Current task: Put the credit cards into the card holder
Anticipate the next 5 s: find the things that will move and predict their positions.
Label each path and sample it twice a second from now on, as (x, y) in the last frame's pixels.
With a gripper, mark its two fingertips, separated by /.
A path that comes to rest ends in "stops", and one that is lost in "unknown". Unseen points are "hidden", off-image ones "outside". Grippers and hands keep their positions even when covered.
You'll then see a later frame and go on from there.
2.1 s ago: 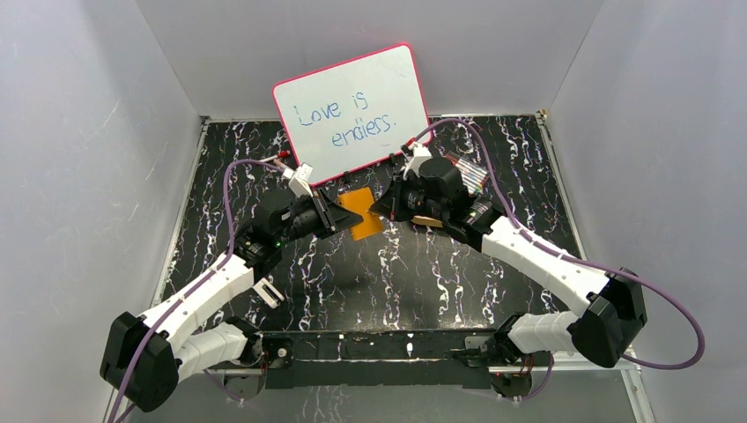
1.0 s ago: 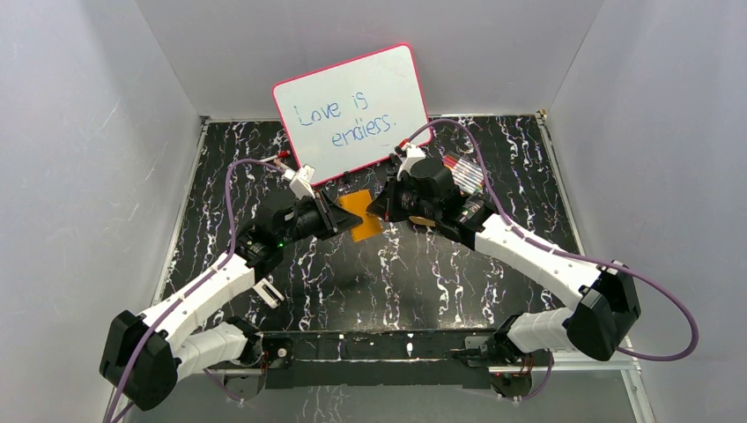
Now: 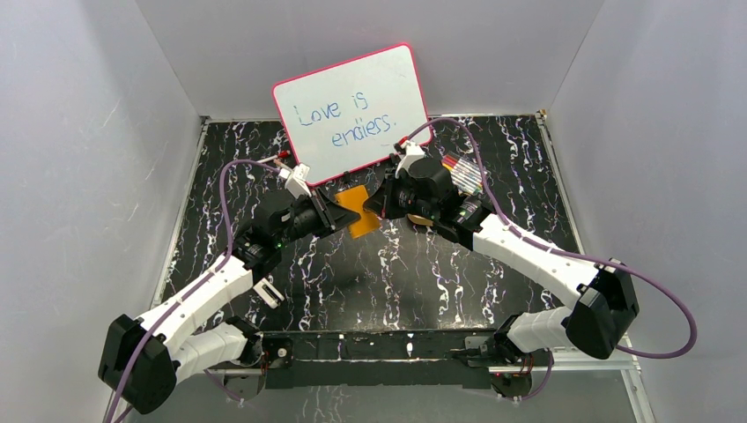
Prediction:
orange leather card holder: (357, 211) (356, 209) (355, 207) (355, 208) (354, 208) (353, 208) (350, 207) (348, 203) stops
robot's left gripper: (358, 217)/(361, 215) (358, 216)/(361, 215) (356, 212)/(358, 211) (356, 213)/(357, 211) (357, 211)/(358, 209) (355, 213)/(356, 212) (351, 214)/(352, 213) (349, 208)/(351, 207) (348, 201)/(351, 200) stops
robot's right gripper: (364, 205)/(364, 205) (360, 202)/(360, 202) (357, 199)/(357, 199) (356, 199)/(356, 199) (355, 198)/(355, 198) (355, 200)/(355, 200) (353, 202)/(353, 202) (358, 211)/(358, 211) (357, 197)/(376, 194) (359, 195)/(379, 189) (355, 196)/(365, 193)

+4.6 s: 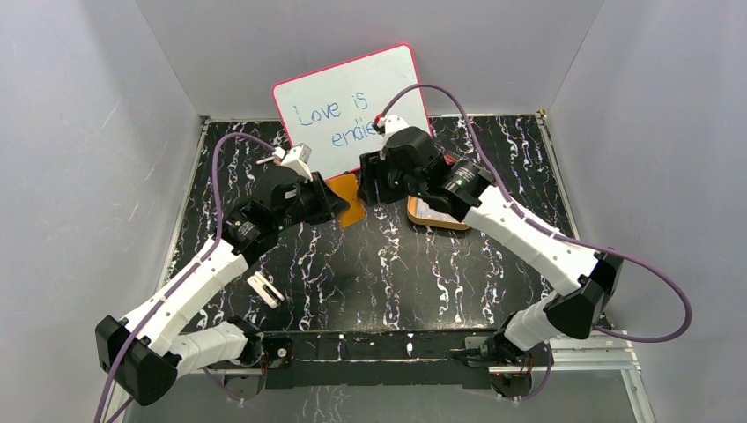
robot's right gripper: (358, 194)/(378, 188) (355, 196)/(365, 193) (356, 195)/(363, 193) (357, 195)/(362, 193) (357, 196)/(360, 195) (357, 195)/(361, 194) (359, 194)/(359, 194) (359, 194)/(359, 194) (362, 194)/(362, 194) (357, 193)/(357, 193) (355, 194)/(355, 194)

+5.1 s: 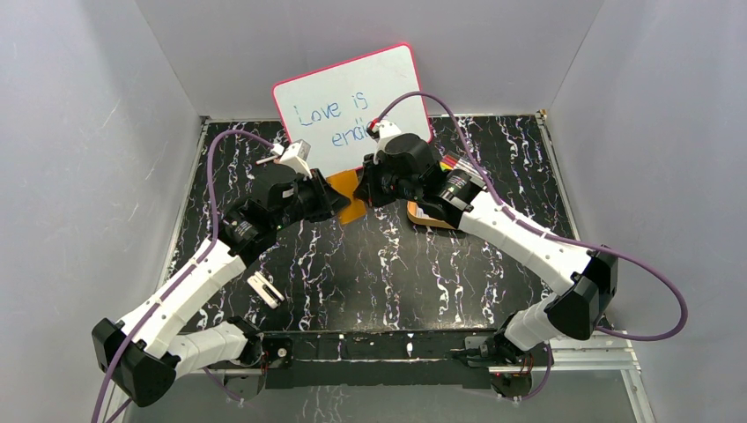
orange leather card holder: (345, 196) (345, 195) (345, 195) (344, 195) (343, 195) (344, 195) (343, 195) (344, 194) (344, 192) (344, 195) (352, 215)
robot's right gripper: (355, 193)/(355, 193) (354, 193)/(354, 193) (354, 191)/(354, 191) (353, 190)/(353, 190) (352, 191)/(352, 191) (351, 192)/(351, 192) (350, 191)/(350, 191) (351, 190)/(351, 190) (351, 187)/(351, 187) (348, 190)/(348, 190) (341, 202)/(364, 195)

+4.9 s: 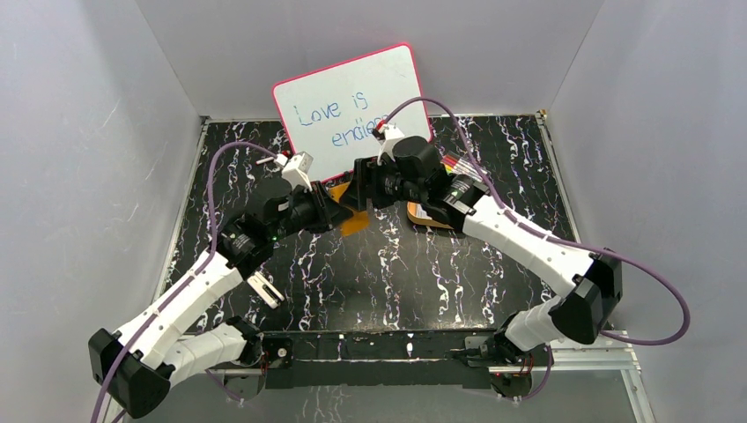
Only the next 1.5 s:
orange leather card holder: (350, 209) (364, 251) (363, 258) (362, 265)
robot's left gripper: (348, 212)/(351, 212) (361, 256)/(363, 255) (354, 269)/(367, 264) (316, 248)/(345, 238)
robot's right gripper: (340, 200)/(360, 194) (377, 223)/(401, 214) (386, 232)/(411, 224) (392, 229)/(415, 220)

